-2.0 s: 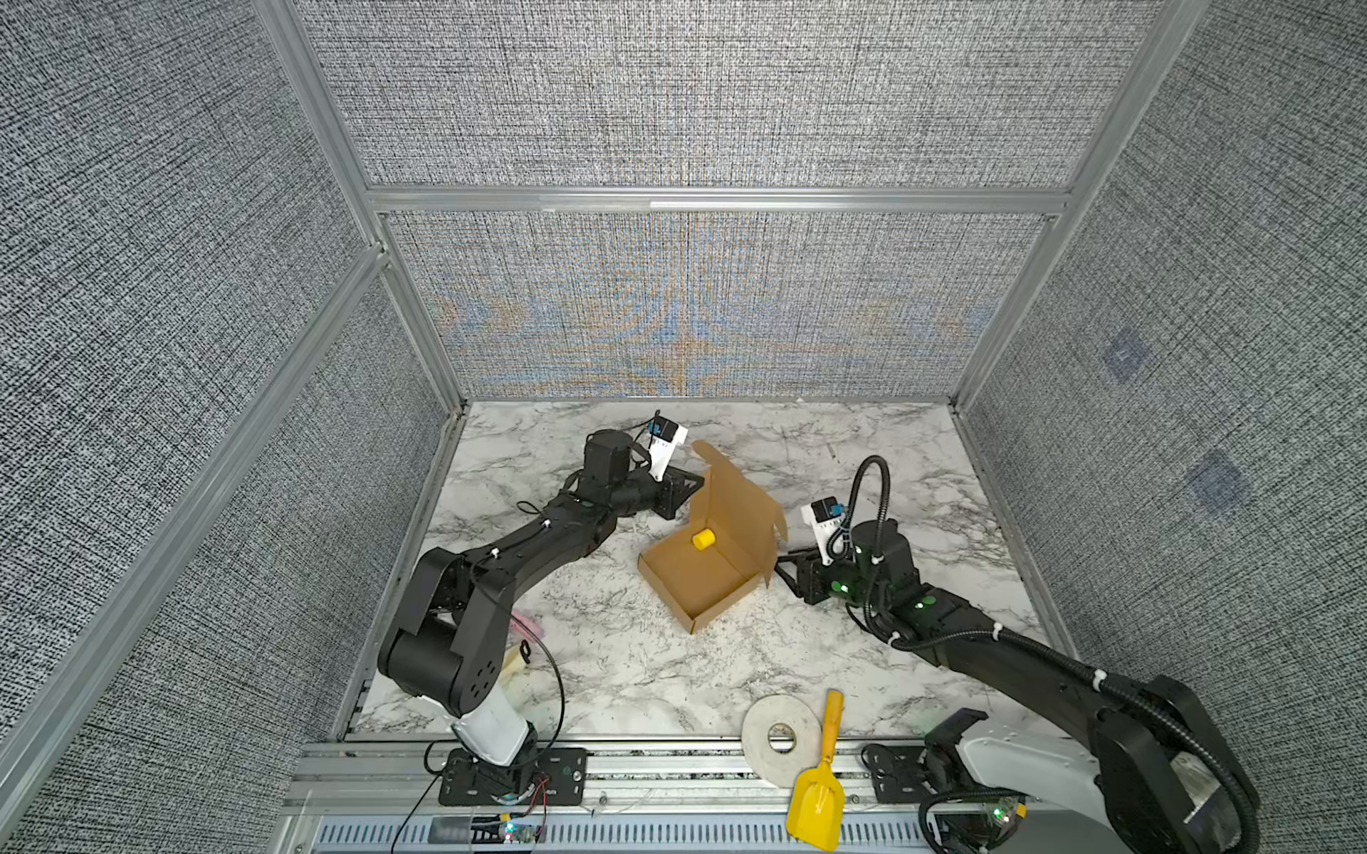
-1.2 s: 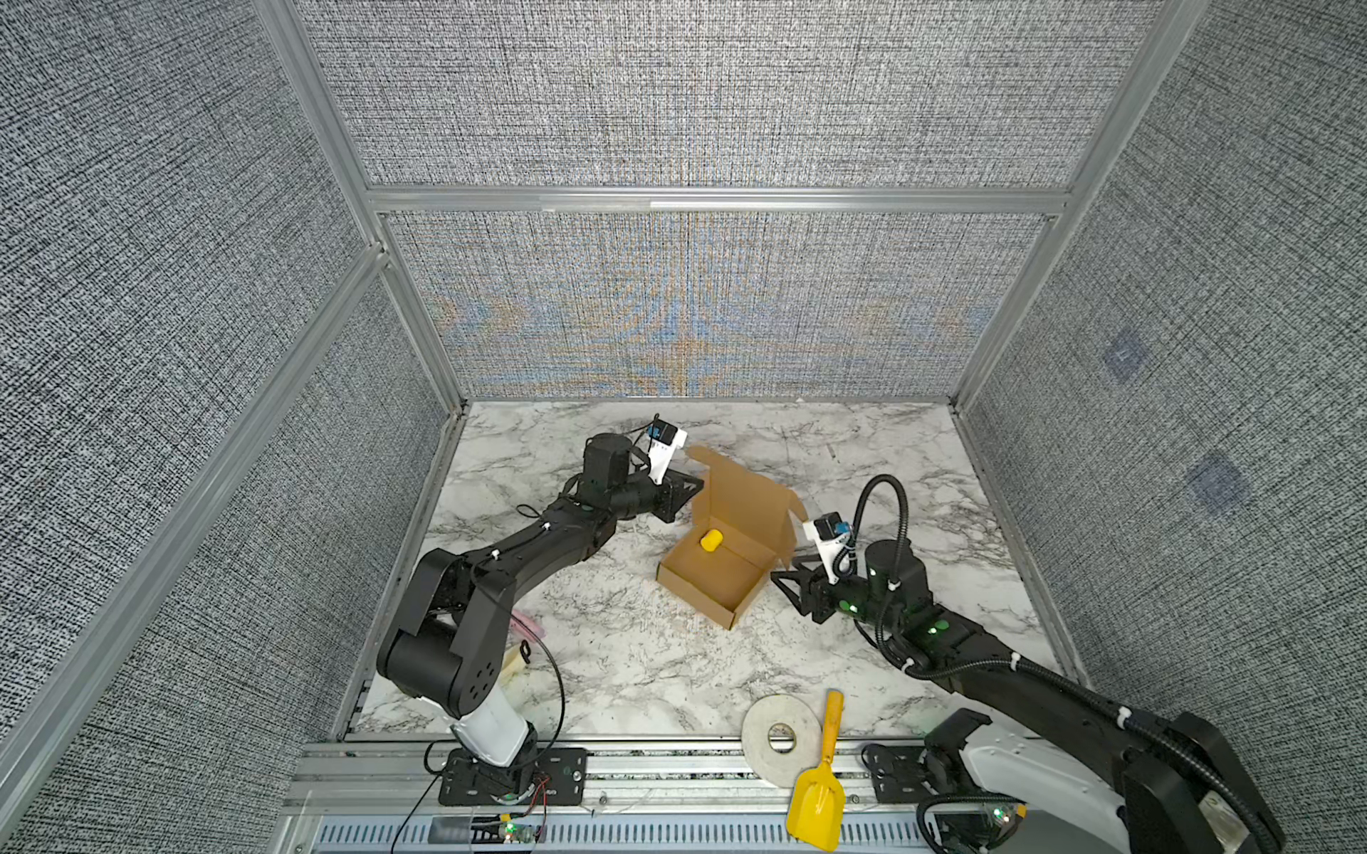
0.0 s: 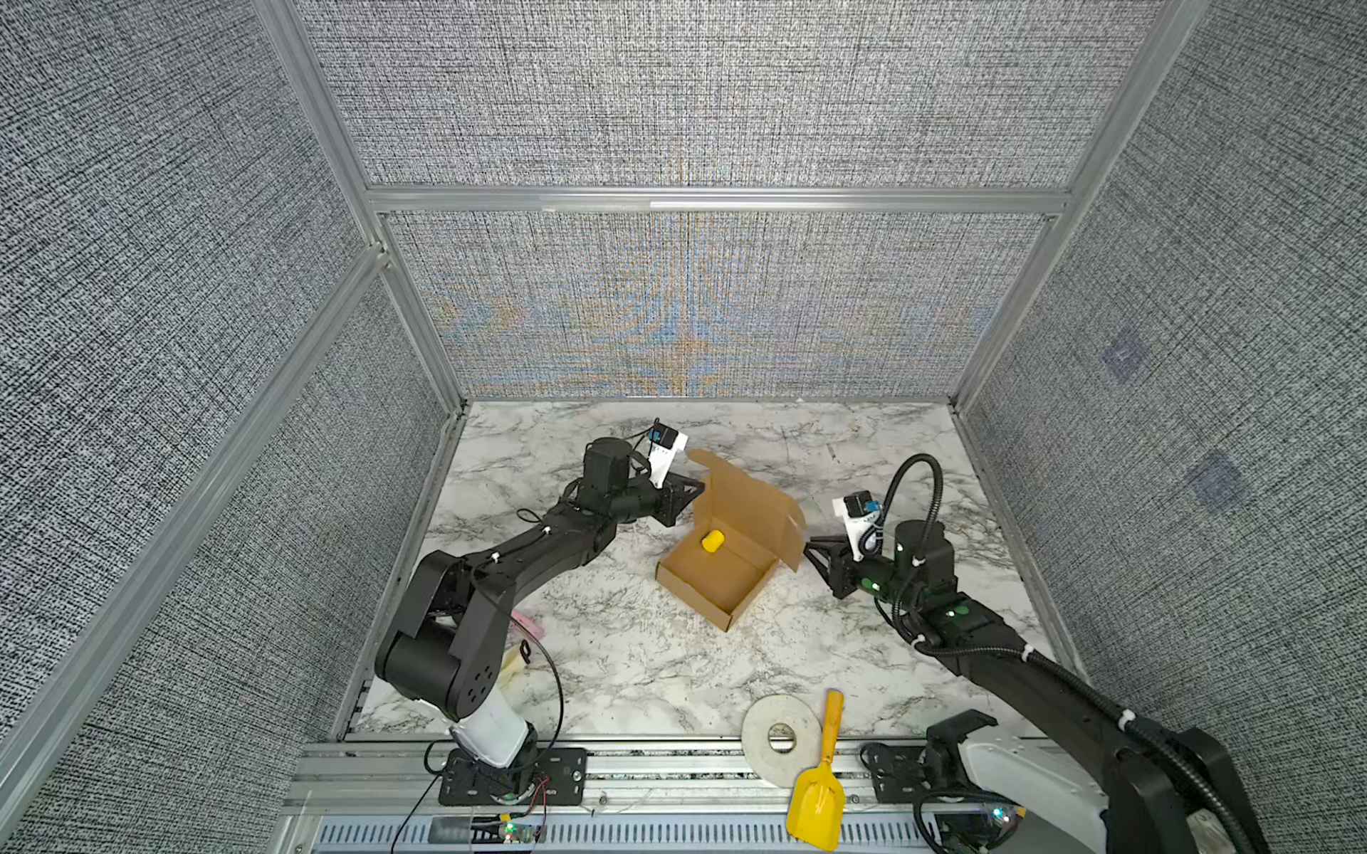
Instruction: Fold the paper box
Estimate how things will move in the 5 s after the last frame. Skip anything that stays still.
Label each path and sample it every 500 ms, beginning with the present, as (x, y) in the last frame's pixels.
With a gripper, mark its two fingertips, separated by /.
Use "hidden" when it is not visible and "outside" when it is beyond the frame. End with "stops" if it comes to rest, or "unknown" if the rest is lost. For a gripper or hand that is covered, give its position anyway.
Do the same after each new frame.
brown cardboard box: (731, 540) (713, 544) (709, 547) (701, 551) (697, 551) (695, 552) (699, 556) (709, 559) (705, 564) (698, 570) (698, 573)
small yellow block: (711, 540) (711, 542) (713, 543) (716, 544) (717, 544) (718, 544) (716, 545) (724, 555) (728, 564) hidden hidden
robot's left gripper: (702, 486)/(703, 487) (702, 488)/(704, 489) (705, 490)/(707, 491) (707, 494)/(708, 495) (707, 494)/(709, 495) (707, 496)/(708, 496) (708, 491)/(709, 492) (714, 500)/(715, 501) (705, 509)/(707, 511) (692, 519)/(699, 525) (647, 535)/(671, 553)
robot's right gripper: (802, 545)/(810, 541) (774, 562)/(783, 555) (768, 573)/(782, 560) (748, 573)/(764, 554) (741, 583)/(759, 554) (728, 599)/(744, 561) (726, 591)/(741, 554) (727, 566)/(748, 538) (720, 573)/(742, 544) (708, 592)/(732, 561) (711, 597)/(734, 566)

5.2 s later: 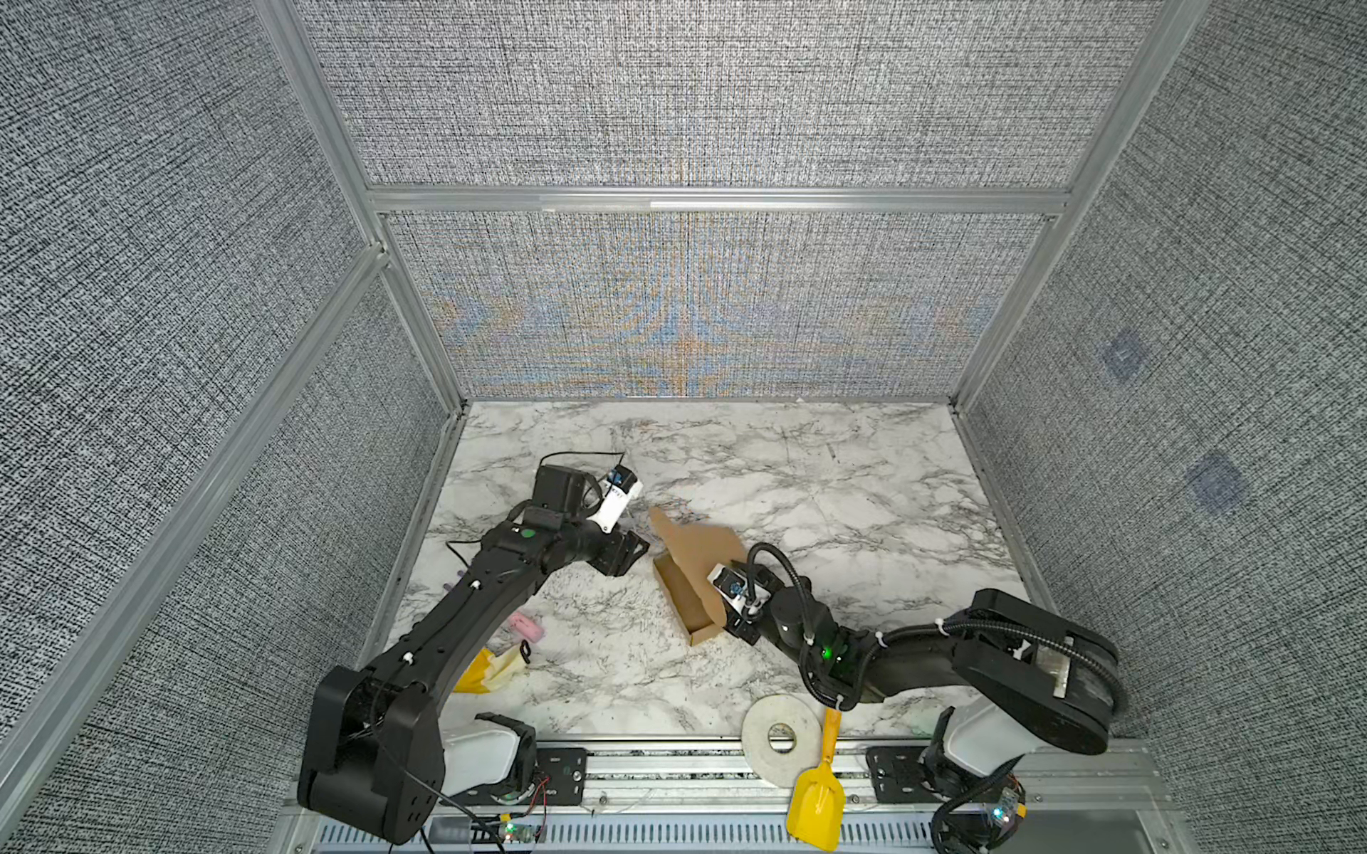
brown cardboard box: (698, 574) (692, 572) (688, 568) (688, 565) (689, 565) (692, 564) (692, 567) (688, 574) (679, 581) stops
robot's left gripper: (620, 529)/(647, 547) (635, 547)/(656, 552) (654, 560)/(662, 553) (654, 546)/(655, 545) (651, 549)/(651, 549) (648, 551)/(649, 551) (646, 567)/(646, 567) (638, 575)/(646, 569) (627, 571)/(641, 563) (599, 551)/(614, 544) (583, 542)/(599, 534)
robot's right gripper: (709, 595)/(733, 564) (702, 595)/(725, 563) (698, 591)/(721, 560) (695, 588)/(718, 557) (696, 594)/(721, 559) (710, 607)/(736, 567) (728, 574)/(760, 539) (697, 550)/(724, 532) (692, 567)/(717, 551) (680, 561)/(705, 544) (654, 546)/(678, 530)

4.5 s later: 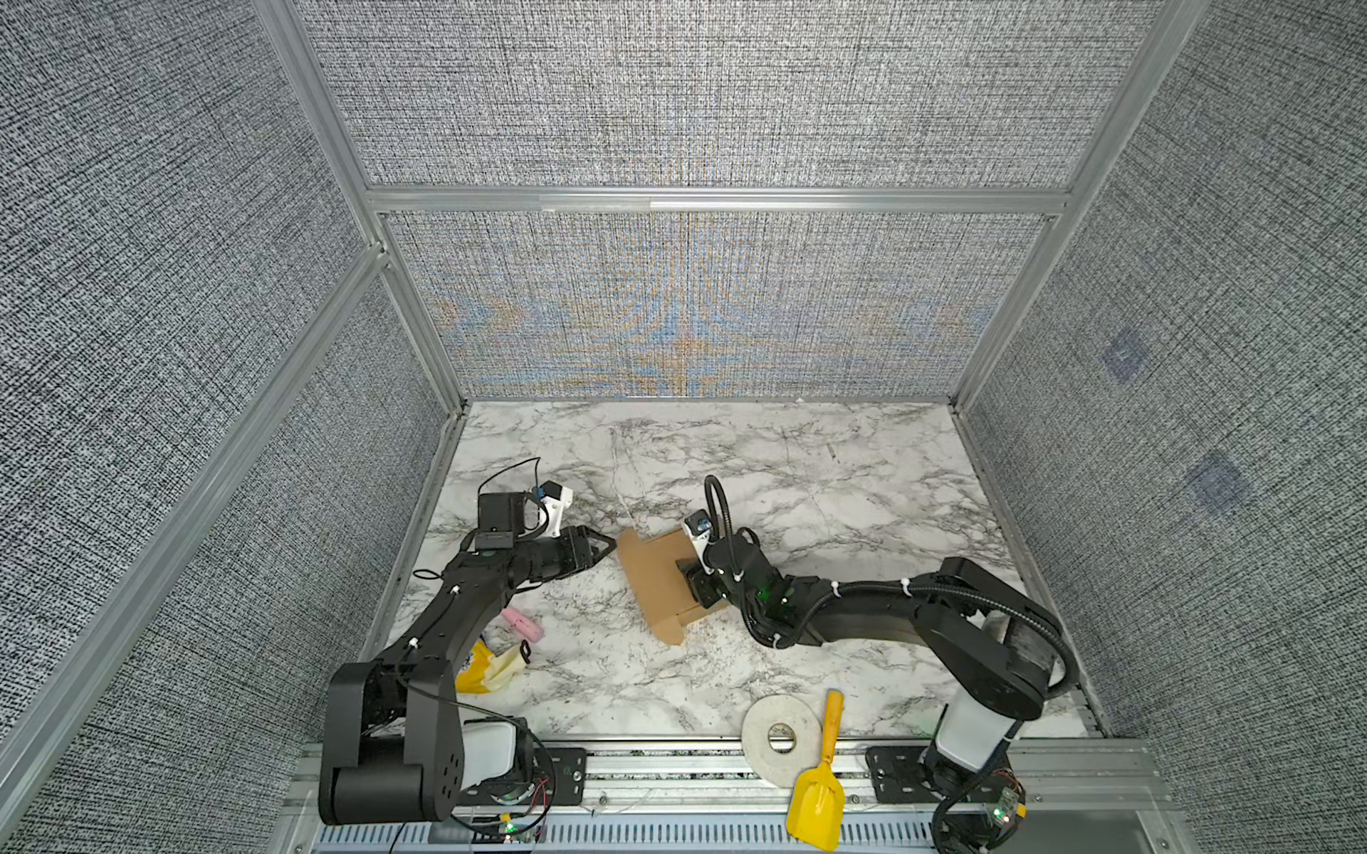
robot's left gripper: (599, 551)/(614, 544) (583, 542)/(599, 534) (582, 539)/(599, 531) (583, 538)/(599, 530) (583, 539)/(599, 531) (583, 540)/(599, 532) (625, 540)/(635, 537) (652, 557)/(661, 555) (654, 552)/(663, 551) (661, 509)/(677, 516) (664, 524)/(680, 537)
robot's right gripper: (680, 561)/(705, 544) (654, 546)/(678, 530) (660, 542)/(686, 526) (663, 581)/(688, 564) (657, 582)/(682, 563) (662, 581)/(688, 562) (672, 593)/(698, 576) (675, 596)/(701, 578) (694, 597)/(720, 576) (695, 599)/(721, 578) (722, 608)/(745, 583)

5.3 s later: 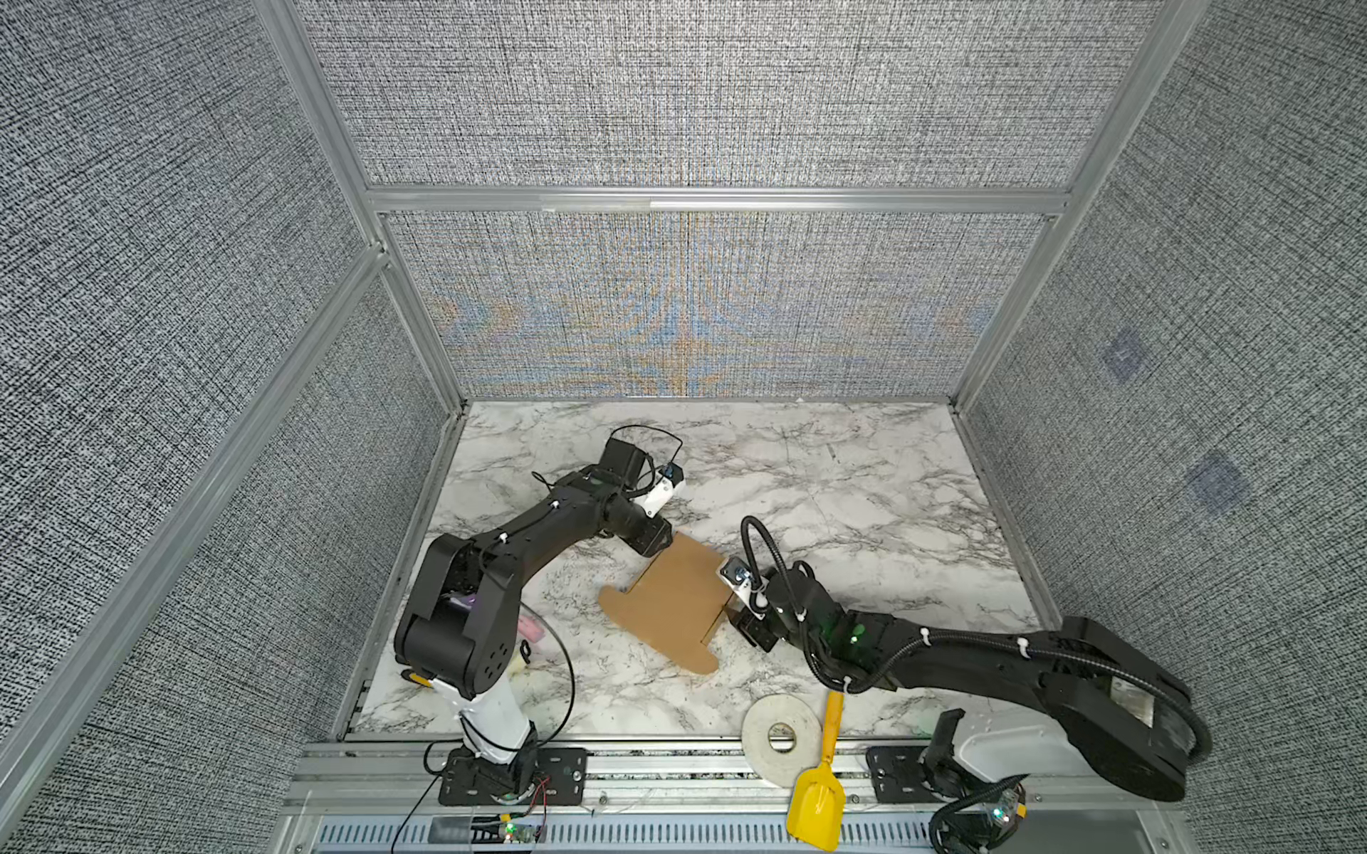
brown cardboard box: (675, 600) (675, 600) (675, 600) (675, 600) (673, 596) (675, 597) (677, 598) (675, 596) (675, 584) (686, 559) (686, 540)
robot's left gripper: (652, 529)/(669, 543) (636, 541)/(657, 559) (632, 553)/(646, 564) (633, 553)/(648, 565) (632, 567)/(642, 574) (636, 570)/(645, 575) (635, 569)/(644, 575) (634, 566)/(644, 572) (625, 557)/(642, 567) (611, 486)/(634, 500) (583, 438)/(610, 453)
robot's right gripper: (725, 606)/(747, 577) (744, 599)/(766, 563) (756, 625)/(767, 583) (750, 628)/(759, 586) (747, 628)/(754, 585) (741, 626)/(738, 582) (728, 617)/(721, 578) (719, 612)/(711, 583) (708, 604)/(703, 581) (705, 597)/(704, 572) (702, 584)/(707, 556)

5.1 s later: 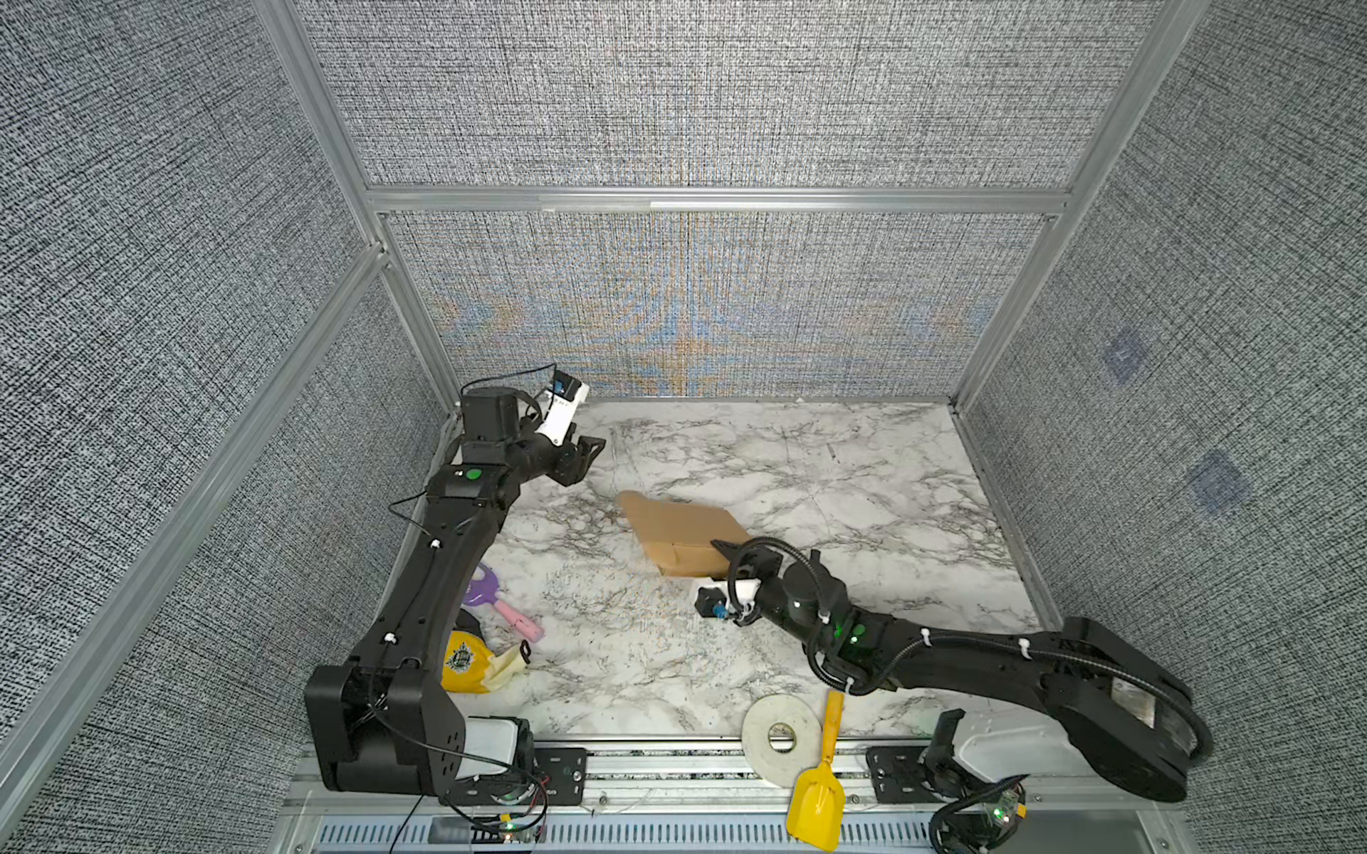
brown cardboard box: (686, 536) (707, 520) (722, 512) (729, 512) (730, 509) (724, 512) (718, 515) (715, 519) (715, 528) (709, 542) (704, 552)
robot's left gripper: (574, 427)/(602, 443) (578, 437)/(607, 457) (623, 459)/(635, 494) (646, 480)/(654, 519) (662, 475)/(668, 523) (677, 478)/(676, 520) (678, 492)/(676, 514) (678, 488)/(676, 521) (679, 498)/(678, 526) (683, 514)/(681, 543) (684, 530)/(680, 560)
robot's right gripper: (705, 572)/(713, 543) (730, 553)/(747, 524) (751, 541)/(768, 516) (770, 544)/(781, 519) (773, 540)/(778, 512) (765, 543)/(766, 515) (766, 542)/(766, 515) (766, 544)/(766, 517) (767, 549)/(768, 514) (785, 547)/(793, 521) (792, 530)/(809, 514)

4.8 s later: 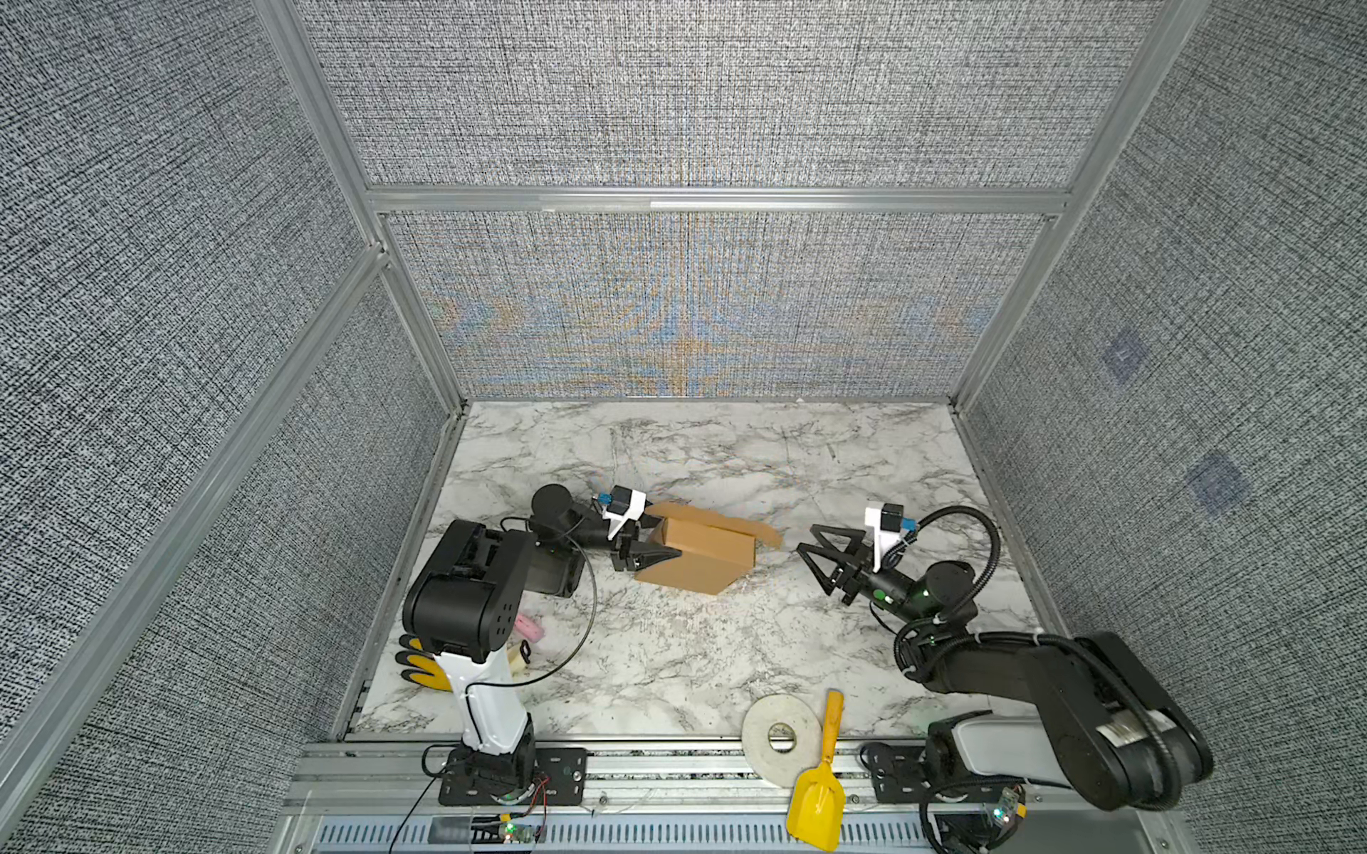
robot's left gripper: (684, 523)/(681, 552) (683, 534)/(678, 566) (681, 536)/(676, 566) (681, 536)/(677, 565) (682, 534)/(676, 566) (681, 536)/(676, 566) (681, 536)/(676, 566) (681, 535)/(676, 565) (673, 524)/(668, 559) (655, 501)/(659, 540) (636, 518)/(650, 558)
robot's right gripper: (800, 543)/(812, 527) (777, 524)/(798, 510) (784, 524)/(803, 515) (778, 531)/(796, 521) (768, 544)/(784, 533) (750, 514)/(770, 493) (703, 539)/(709, 515) (710, 536)/(711, 530) stops

